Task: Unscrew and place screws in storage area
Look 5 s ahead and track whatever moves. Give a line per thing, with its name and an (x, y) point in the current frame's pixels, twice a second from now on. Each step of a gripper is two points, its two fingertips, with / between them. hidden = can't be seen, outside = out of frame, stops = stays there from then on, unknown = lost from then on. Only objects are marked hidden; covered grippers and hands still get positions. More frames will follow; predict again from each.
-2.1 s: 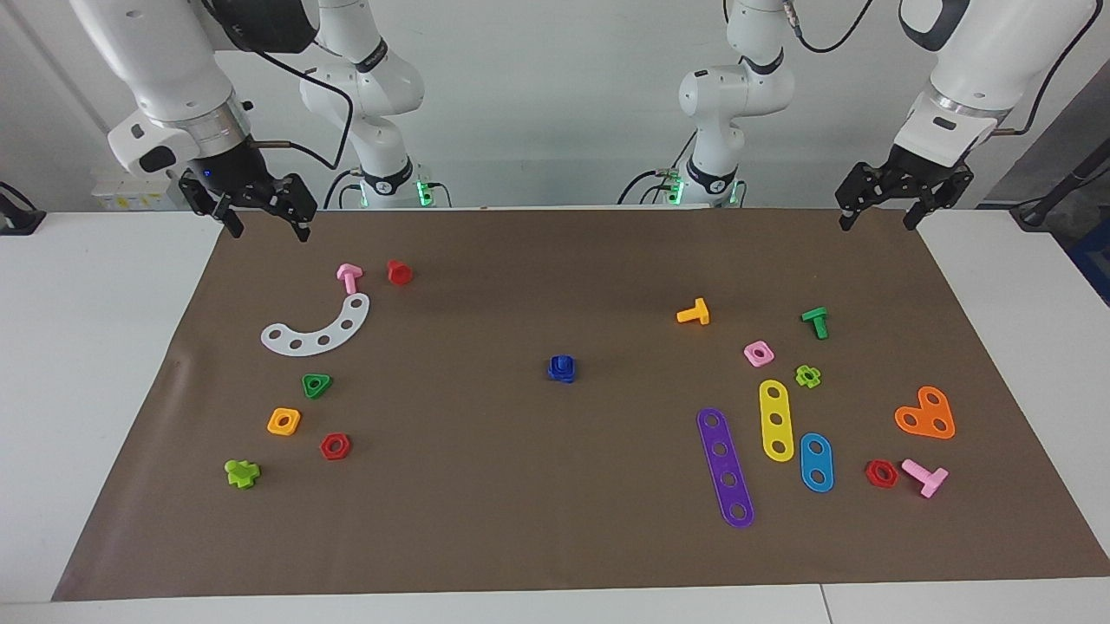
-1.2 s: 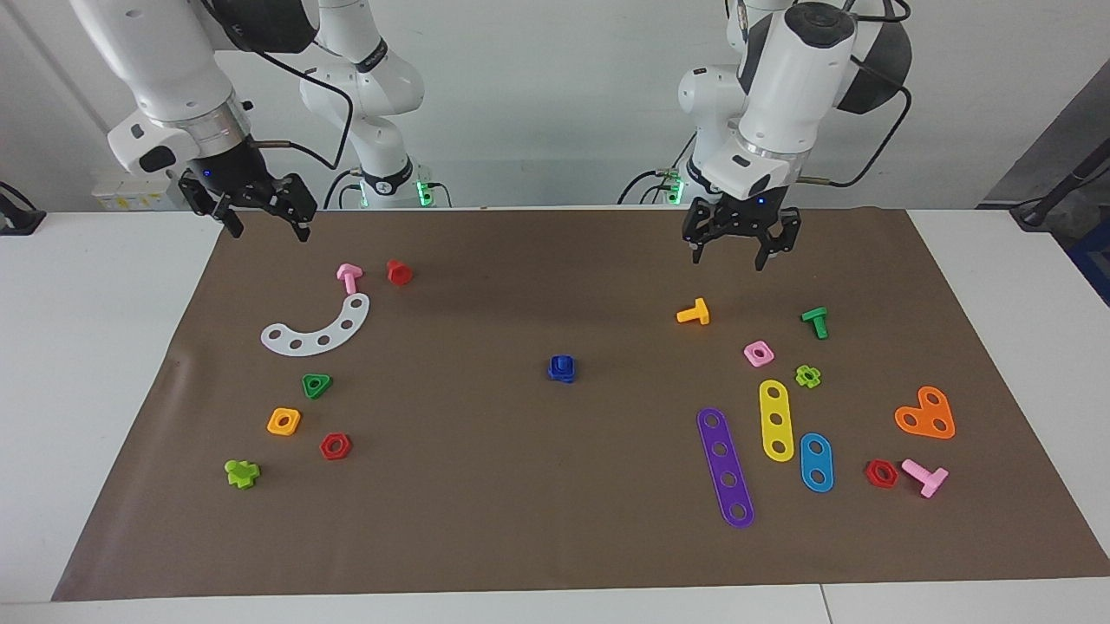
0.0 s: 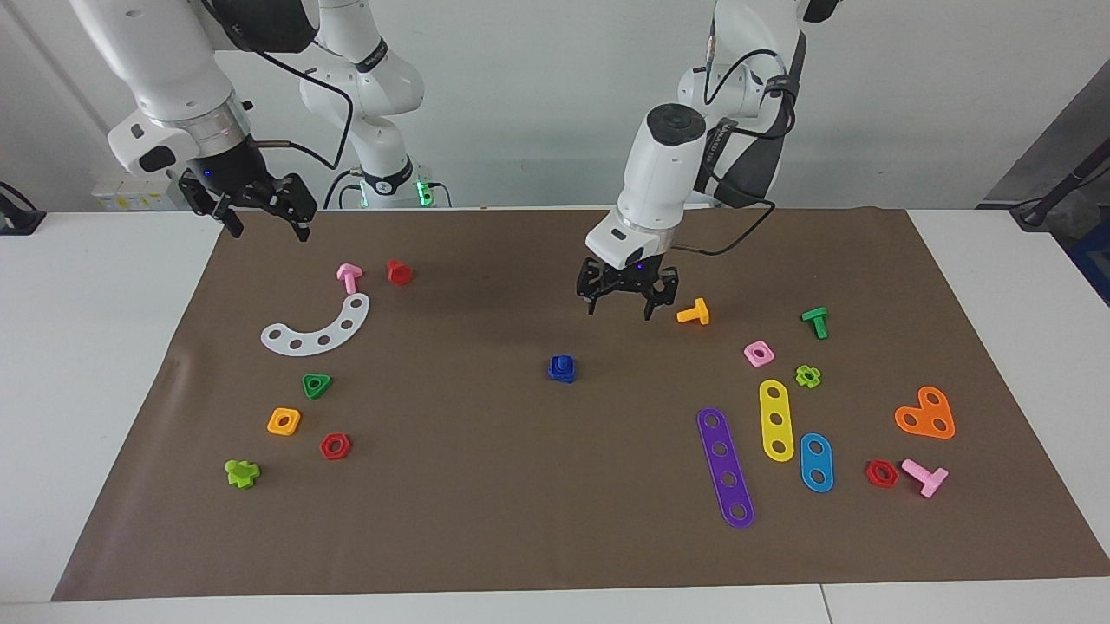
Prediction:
blue square nut: (562, 366) (562, 366) (562, 366) (562, 366) (560, 366) (559, 368) (561, 367) (578, 363) (610, 361) (686, 375) (711, 377)
robot's left gripper: (565, 342)/(612, 344) (538, 352)/(582, 354) (539, 356)/(576, 359) (541, 357)/(574, 359) (545, 359)/(573, 361) (549, 361)/(571, 362) (547, 361)/(570, 362) (560, 348)/(584, 348) (620, 357)/(644, 355) (686, 370)/(709, 370) (702, 370)/(726, 370)
robot's right gripper: (239, 232)/(302, 236) (239, 232)/(302, 236) (239, 232)/(302, 236) (239, 232)/(302, 236) (239, 232)/(302, 236) (239, 232)/(302, 236) (240, 232)/(302, 236) (241, 230)/(303, 234) (238, 232)/(300, 236) (329, 280)/(391, 281) (500, 350)/(553, 353)

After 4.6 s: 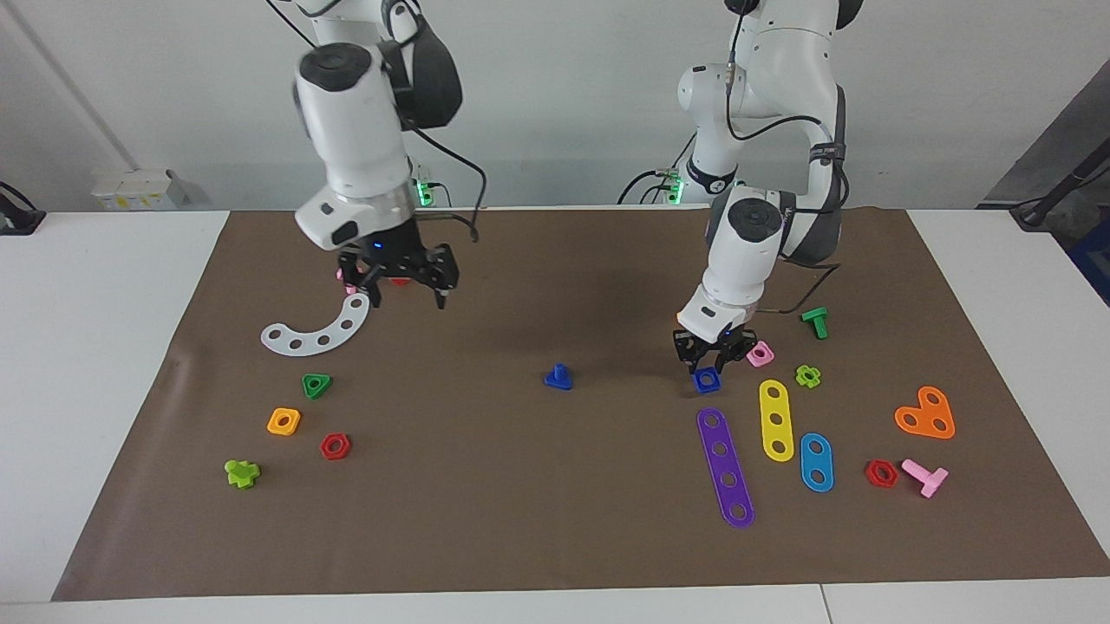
blue triangular-head screw: (558, 378) (558, 378) (558, 378) (558, 378) (558, 378) (558, 378) (557, 376) (485, 368) (368, 362) (355, 373) (366, 383)
robot's left gripper: (693, 372)/(716, 371) (703, 369)/(729, 370) (740, 342)/(794, 344) (811, 288)/(871, 290) (848, 248)/(909, 252) stops
robot's right gripper: (374, 301)/(434, 303) (515, 356)/(567, 358) (543, 375)/(583, 375) (552, 374)/(572, 374) (551, 374)/(569, 374) (551, 377)/(569, 377) (554, 377)/(564, 377) (464, 361)/(476, 362) (329, 356)/(341, 357) (355, 376)/(365, 376) (350, 384)/(375, 384)

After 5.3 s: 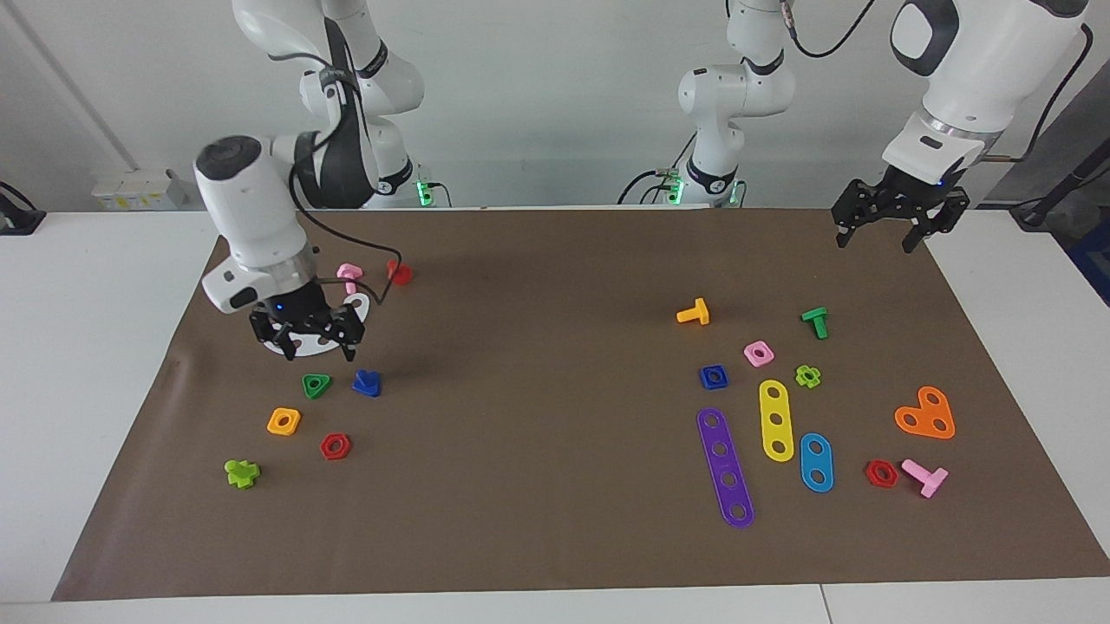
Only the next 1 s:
robot's right gripper: (294, 355)/(347, 356) (219, 246)/(281, 252) (213, 239)/(276, 244)

